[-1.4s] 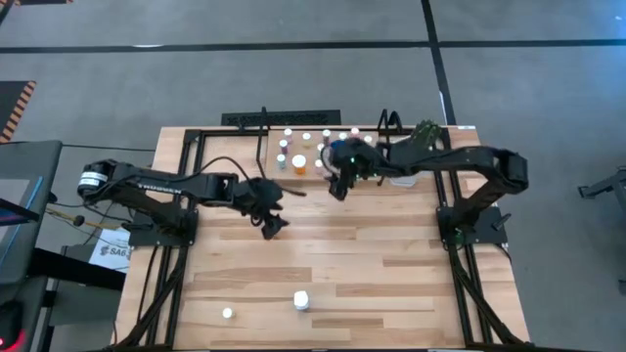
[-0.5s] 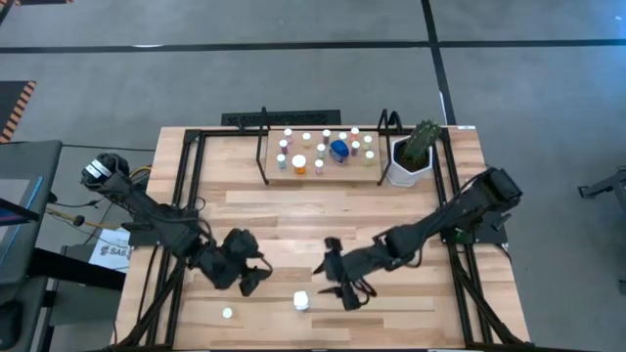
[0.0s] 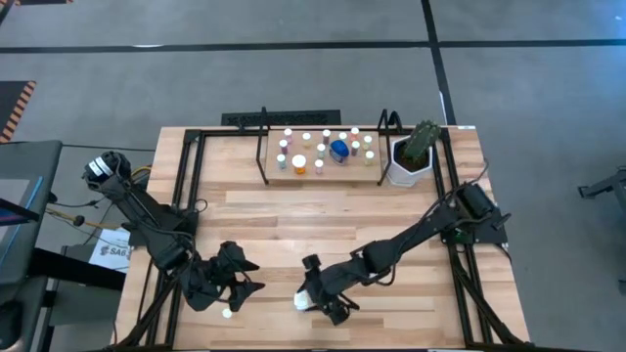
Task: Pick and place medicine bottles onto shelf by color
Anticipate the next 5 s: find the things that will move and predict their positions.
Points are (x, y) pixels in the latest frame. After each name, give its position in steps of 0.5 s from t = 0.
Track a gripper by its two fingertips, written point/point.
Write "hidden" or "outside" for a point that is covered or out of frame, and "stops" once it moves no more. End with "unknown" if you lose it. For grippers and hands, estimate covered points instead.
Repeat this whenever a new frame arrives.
large white medicine bottle: (301, 301) (301, 301) (301, 301) (301, 301) (301, 301) hidden hidden hidden hidden hidden (350, 198)
robot's left gripper: (260, 268)/(265, 284) (259, 268)/(264, 284) (252, 273)/(255, 292) (246, 276)/(249, 295) (245, 275)/(248, 294) (246, 272)/(250, 290) (246, 271)/(251, 288) (246, 270)/(251, 288) (247, 266)/(253, 283) (255, 251)/(262, 267) (261, 220)/(273, 232)
robot's right gripper: (305, 309)/(297, 291) (302, 298)/(308, 282) (300, 294)/(312, 281) (294, 295)/(307, 283) (302, 312)/(295, 290) (305, 311)/(293, 292) (303, 314)/(291, 295) (301, 310)/(293, 298) (312, 291)/(305, 277) (331, 231)/(326, 218) (345, 196)/(349, 185)

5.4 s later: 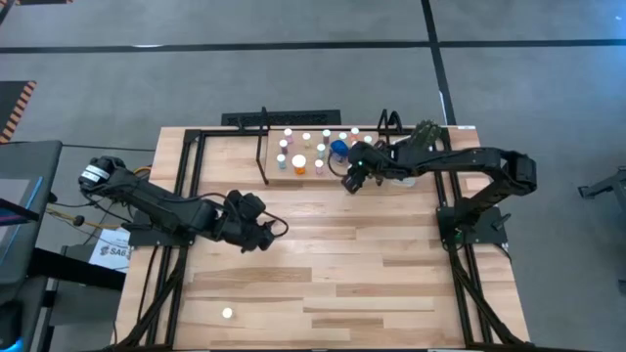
robot's left gripper: (263, 207)/(275, 220) (264, 205)/(275, 218) (263, 206)/(274, 219) (263, 206)/(274, 219) (263, 206)/(274, 219) (261, 230)/(270, 244) (236, 273)/(248, 282) (225, 302)/(238, 310) (221, 311)/(234, 320) (225, 310)/(233, 315) (234, 295)/(239, 299)
robot's right gripper: (347, 171)/(356, 163) (348, 166)/(355, 157) (342, 164)/(351, 155) (345, 164)/(354, 155) (346, 163)/(356, 150) (333, 167)/(342, 153) (324, 209)/(329, 191) (324, 225)/(329, 206) (323, 224)/(328, 205) (323, 223)/(328, 204) (334, 222)/(337, 203)

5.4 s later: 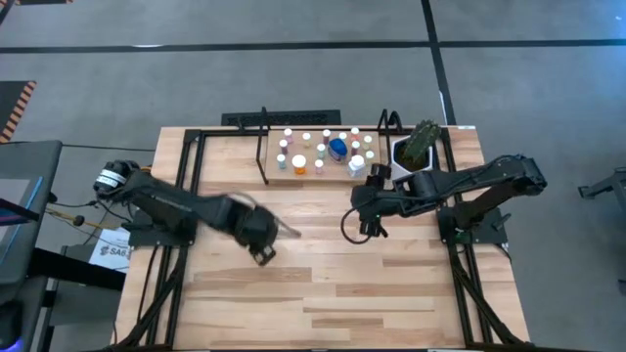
small yellow bottle with white cap: hidden hidden hidden hidden hidden hidden (297, 192) (308, 180) (327, 159) (335, 167) (309, 186)
robot's left gripper: (257, 244)/(261, 249) (275, 198)/(279, 203) (289, 196)/(291, 201) (291, 198)/(293, 204) (293, 195)/(296, 201) (300, 197)/(301, 204) (300, 193)/(302, 201) (310, 174)/(314, 189) (317, 163)/(323, 178) (307, 164)/(313, 179) (309, 179)/(312, 194)
robot's right gripper: (353, 208)/(358, 189) (329, 193)/(336, 177) (297, 201)/(303, 184) (294, 201)/(299, 185) (295, 204)/(299, 188) (295, 204)/(299, 189) (297, 201)/(298, 194) (310, 185)/(313, 178) (322, 167)/(324, 160) (322, 174)/(324, 167) (298, 196)/(299, 188)

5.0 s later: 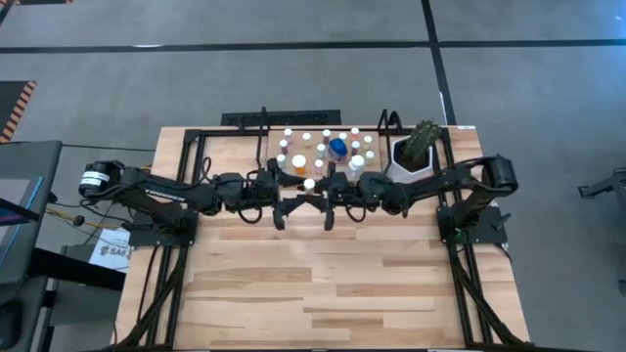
small yellow bottle with white cap: (309, 186) (308, 190) (307, 195) (305, 206) (300, 234) (299, 237) (299, 239) (299, 239) (300, 235) hidden hidden
robot's left gripper: (309, 179)/(312, 194) (310, 185)/(311, 194) (310, 187)/(311, 192) (309, 203)/(310, 208) (305, 235)/(303, 241) (303, 238)/(301, 243) (302, 240)/(300, 245) (302, 241)/(300, 246) (304, 236)/(303, 241) (308, 218)/(306, 234) (302, 215)/(304, 228)
robot's right gripper: (298, 196)/(299, 188) (294, 198)/(294, 191) (297, 202)/(298, 193) (322, 214)/(323, 197) (316, 239)/(310, 220) (300, 245)/(293, 226) (301, 250)/(295, 235) (300, 249)/(296, 240) (302, 243)/(298, 234) (320, 222)/(318, 214) (333, 177)/(336, 170)

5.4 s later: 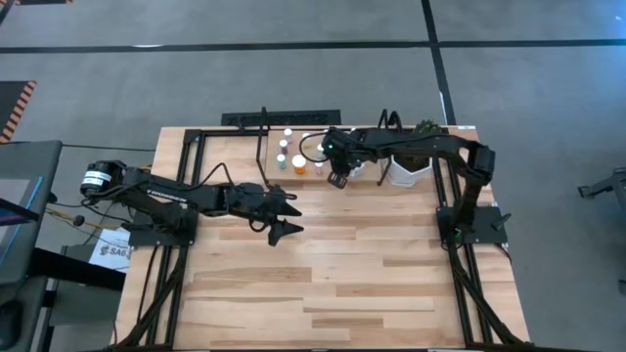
robot's left gripper: (302, 215)/(304, 228) (302, 214)/(304, 227) (301, 214)/(303, 228) (301, 213)/(304, 227) (268, 192)/(271, 207) (210, 168)/(214, 182) (229, 180)/(232, 193) (242, 188)/(244, 201) stops
robot's right gripper: (335, 168)/(339, 162) (333, 169)/(336, 162) (330, 171)/(334, 163) (333, 170)/(338, 157) (351, 174)/(357, 162) (354, 200)/(357, 187) (353, 213)/(355, 200) (360, 217)/(361, 204) (363, 219)/(365, 207) stops

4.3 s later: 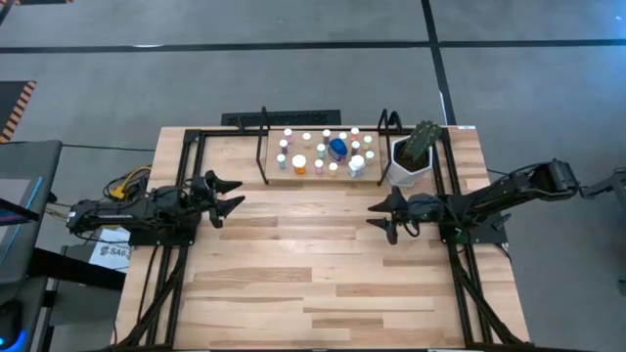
robot's left gripper: (243, 184)/(245, 197) (243, 185)/(245, 197) (243, 185)/(245, 197) (243, 185)/(245, 197) (243, 185)/(245, 197) (243, 184)/(245, 196) (239, 173)/(243, 184) stops
robot's right gripper: (365, 220)/(367, 209) (366, 221)/(369, 210) (371, 218)/(373, 206) (380, 208)/(380, 196) (393, 199)/(391, 187) (403, 183)/(401, 172) (404, 172)/(405, 161) (398, 176)/(401, 166) (394, 184)/(398, 175) stops

